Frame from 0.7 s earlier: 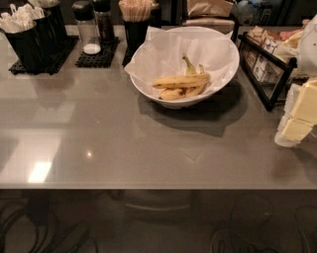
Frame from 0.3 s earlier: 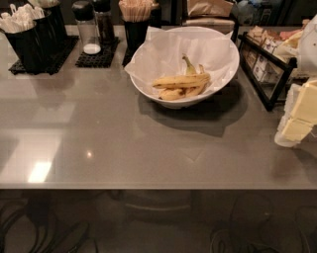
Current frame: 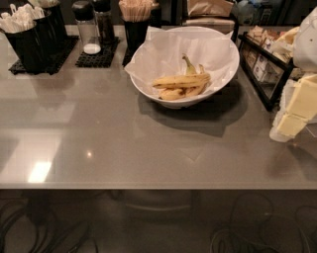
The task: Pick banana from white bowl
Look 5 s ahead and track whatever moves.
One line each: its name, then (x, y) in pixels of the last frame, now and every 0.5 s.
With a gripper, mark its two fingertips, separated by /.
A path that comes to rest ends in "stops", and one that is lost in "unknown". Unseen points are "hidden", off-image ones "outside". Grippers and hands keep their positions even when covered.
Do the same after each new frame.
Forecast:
robot gripper: (278, 137)/(272, 48) (216, 111)/(205, 44) (193, 100)/(183, 42) (190, 94)/(182, 38) (184, 82)/(176, 28) (182, 77)/(177, 38) (180, 72)/(177, 48) (189, 72)/(186, 62) (194, 82)/(189, 73) (194, 85)/(189, 69) (193, 82)/(187, 61)

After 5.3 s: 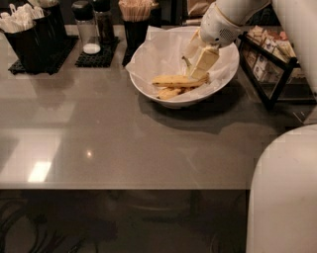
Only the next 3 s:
spotted yellow banana: (180, 81) (180, 81) (180, 81) (179, 80) (175, 75) (178, 49) (177, 29)
robot gripper: (193, 79)/(186, 56) (191, 84)/(185, 62) (185, 89)/(182, 69) (181, 89)/(179, 72) (178, 84)/(178, 68) (184, 62)/(183, 42) (185, 46)/(184, 21)

